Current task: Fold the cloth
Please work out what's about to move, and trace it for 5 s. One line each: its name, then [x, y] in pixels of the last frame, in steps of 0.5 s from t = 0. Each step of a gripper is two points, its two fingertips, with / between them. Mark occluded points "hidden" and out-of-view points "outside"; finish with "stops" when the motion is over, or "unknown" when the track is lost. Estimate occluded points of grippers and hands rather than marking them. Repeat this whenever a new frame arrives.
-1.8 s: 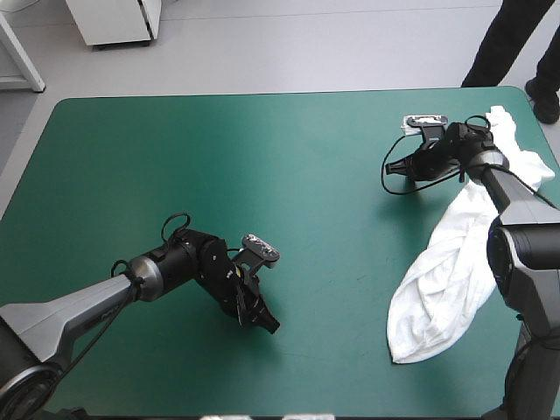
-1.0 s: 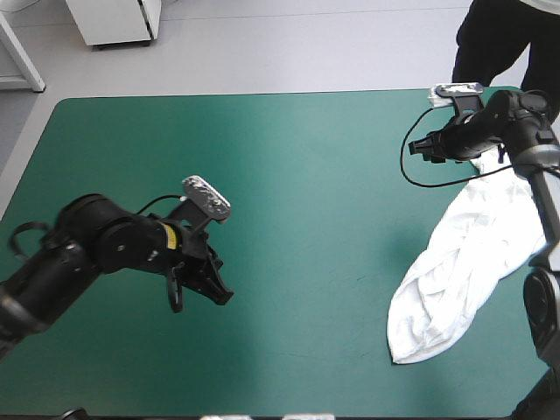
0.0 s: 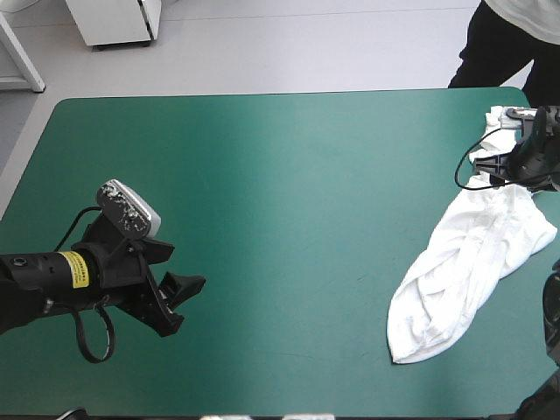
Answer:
white T-shirt: [468, 254] [468, 254] [438, 258] [408, 263] [370, 266] [327, 266] [320, 266] [312, 266] stops
left gripper: [174, 248]/[206, 280] [185, 248]/[217, 277] [185, 248]/[217, 276] [185, 248]/[216, 275] [185, 249]/[216, 275] [180, 245]/[211, 270] [153, 227]/[186, 246] [126, 208]/[161, 223] [135, 182]/[168, 193] [189, 161]/[213, 170] [224, 177]/[240, 185]
right gripper: [494, 186]/[534, 190] [482, 199]/[518, 204] [426, 203]/[450, 206] [368, 207]/[381, 208] [308, 218]/[313, 216] [260, 230]/[267, 228] [286, 208]/[302, 202] [312, 185]/[338, 176] [354, 190]/[380, 194] [399, 221]/[416, 249] [397, 225]/[414, 254]

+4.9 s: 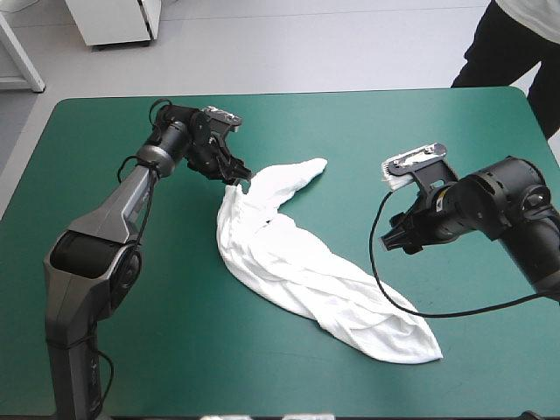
white T-shirt: [308, 266] [308, 266] [308, 266] [308, 266] [308, 266] [305, 262] [295, 241] [261, 196] [243, 224] [249, 276] [250, 276]
left gripper: [220, 175]/[240, 184] [232, 184]/[242, 189] [240, 190]/[244, 192] [240, 190]/[244, 192] [240, 190]/[244, 192] [235, 186]/[239, 188] [207, 156]/[211, 158] [115, 81]/[121, 87] [30, 35]/[38, 43] outside [145, 145]/[151, 149]
right gripper: [396, 222]/[413, 251] [398, 232]/[416, 262] [411, 273]/[430, 302] [423, 330]/[444, 358] [411, 337]/[429, 359] [413, 337]/[421, 345] [413, 281]/[418, 285] [425, 189]/[429, 194] outside outside [413, 194]/[419, 197]

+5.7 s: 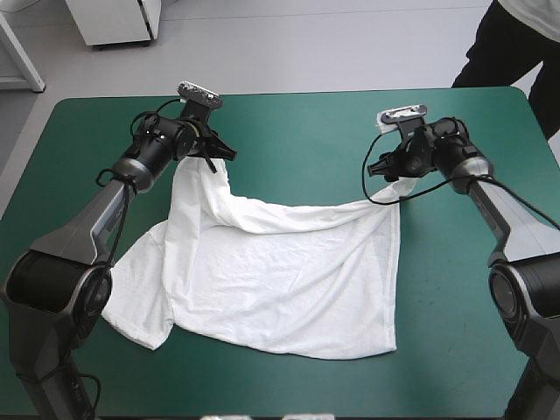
white T-shirt: [262, 270] [262, 270] [262, 270] [262, 270] [262, 270] [262, 270] [248, 258] [205, 242] [164, 234] stops
left gripper: [202, 157]/[211, 160] [156, 146]/[182, 151] [103, 188]/[134, 197] [129, 234]/[154, 243] [143, 239]/[160, 248] [155, 246]/[162, 249] [108, 228]/[113, 231] [46, 198]/[51, 201] [22, 173]/[32, 176] [61, 160]/[82, 166] [114, 234]/[133, 247]
right gripper: [389, 179]/[403, 178] [437, 154]/[466, 157] [455, 177]/[471, 206] [447, 214]/[463, 247] [434, 217]/[453, 251] [430, 218]/[449, 251] [423, 215]/[441, 247] [404, 218]/[422, 250] [374, 233]/[394, 261] [376, 236]/[395, 264] [386, 239]/[406, 267]

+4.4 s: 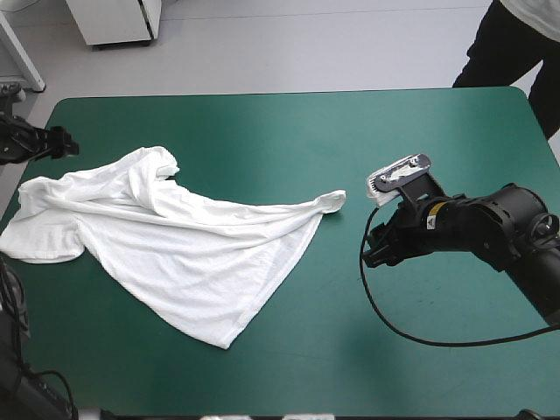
white T-shirt: [164, 234] [164, 234] [164, 234] [164, 234] [164, 234] [164, 234] [164, 234] [164, 234] [165, 234] [192, 220] [246, 191]
left gripper: [46, 140]/[68, 144] [100, 214]/[120, 225] [153, 288]/[171, 306] [200, 342]/[216, 367] [222, 338]/[235, 358] [227, 338]/[236, 349] [227, 337]/[233, 344] [227, 337]/[232, 341] [227, 338]/[232, 342] [193, 282]/[198, 287] [123, 167]/[129, 174]
right gripper: [373, 235]/[392, 263] [383, 238]/[403, 267] [394, 240]/[414, 270] [402, 241]/[423, 270] [400, 234]/[421, 263] [383, 223]/[401, 250] [340, 205]/[354, 225] [319, 197]/[330, 210] [326, 202]/[333, 208] [329, 205]/[334, 207] outside

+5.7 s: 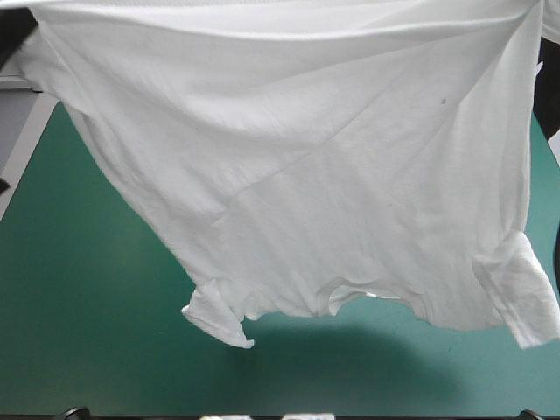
white T-shirt: [319, 153] [260, 155] [298, 113] [301, 84] [304, 73] [302, 126] [299, 180] [301, 237] [303, 258] [303, 267] [303, 268]
left gripper: [29, 12]/[36, 21] outside outside outside [188, 29]/[193, 33] [183, 141]/[187, 145] [178, 252]/[181, 256] [182, 342]/[185, 346] [182, 366]/[185, 370] [179, 338]/[199, 336] [182, 225]/[207, 223]
right gripper: outside outside outside outside [402, 30]/[406, 35] [413, 131]/[418, 135] [425, 231]/[430, 234] [436, 318]/[441, 321] [437, 350]/[443, 353] [443, 297]/[455, 325] [428, 205]/[437, 232]

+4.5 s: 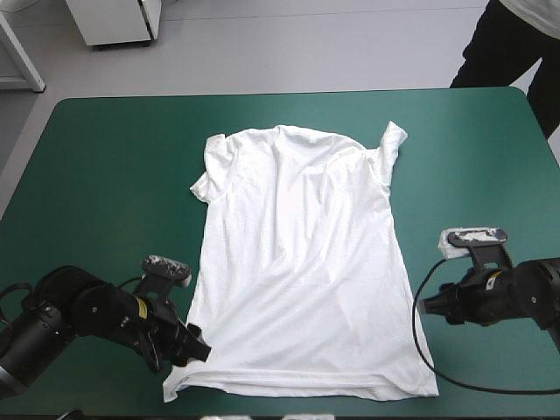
white T-shirt: [303, 268] [303, 268] [303, 268] [303, 268] [303, 268] [303, 268] [303, 268] [300, 267] [294, 243] [286, 204] [287, 175]
left gripper: [178, 334]/[200, 332] [182, 214]/[207, 212] [193, 224]/[214, 226] [204, 234]/[219, 239] [208, 233]/[216, 237] [210, 233]/[214, 235] [210, 233]/[214, 235] [207, 216]/[211, 219] [184, 163]/[189, 166] [157, 123]/[163, 127] [153, 95]/[159, 101]
right gripper: [444, 291]/[456, 321] [426, 196]/[435, 222] [420, 193]/[429, 219] [413, 195]/[423, 218] [394, 220]/[411, 223] [380, 230]/[398, 225] [378, 226]/[385, 224] [376, 223]/[381, 222] [389, 180]/[394, 179] [398, 126]/[403, 129] [405, 85]/[410, 89]

